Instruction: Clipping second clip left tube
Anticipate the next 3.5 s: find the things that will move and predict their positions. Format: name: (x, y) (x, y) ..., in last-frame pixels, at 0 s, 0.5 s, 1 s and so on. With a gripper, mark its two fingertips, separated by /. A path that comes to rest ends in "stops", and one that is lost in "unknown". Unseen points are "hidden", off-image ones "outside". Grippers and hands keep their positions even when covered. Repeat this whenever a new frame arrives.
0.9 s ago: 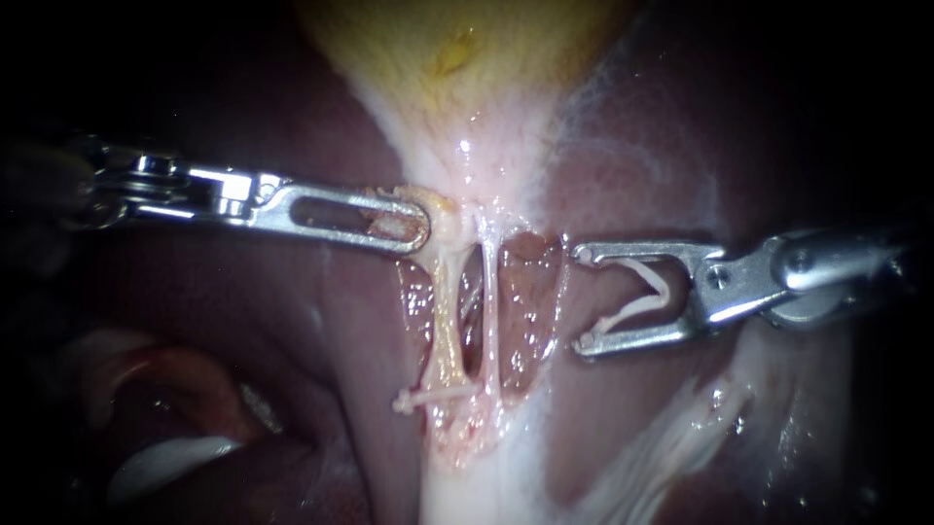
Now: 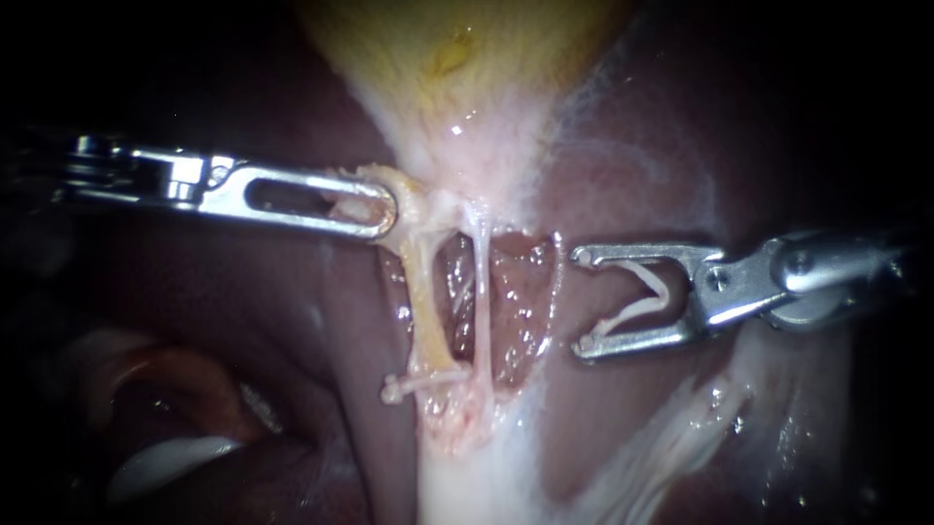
white open surgical clip: (628, 300) (617, 305) (549, 332) (513, 344) (477, 356) (441, 367) (416, 363) (406, 359)
right gripper: (574, 255)/(574, 350) (563, 260)/(565, 353) (499, 290)/(496, 379) (465, 306)/(461, 390) (430, 321)/(426, 402) (395, 337)/(391, 413) (371, 336)/(369, 404) (360, 348)/(357, 388)

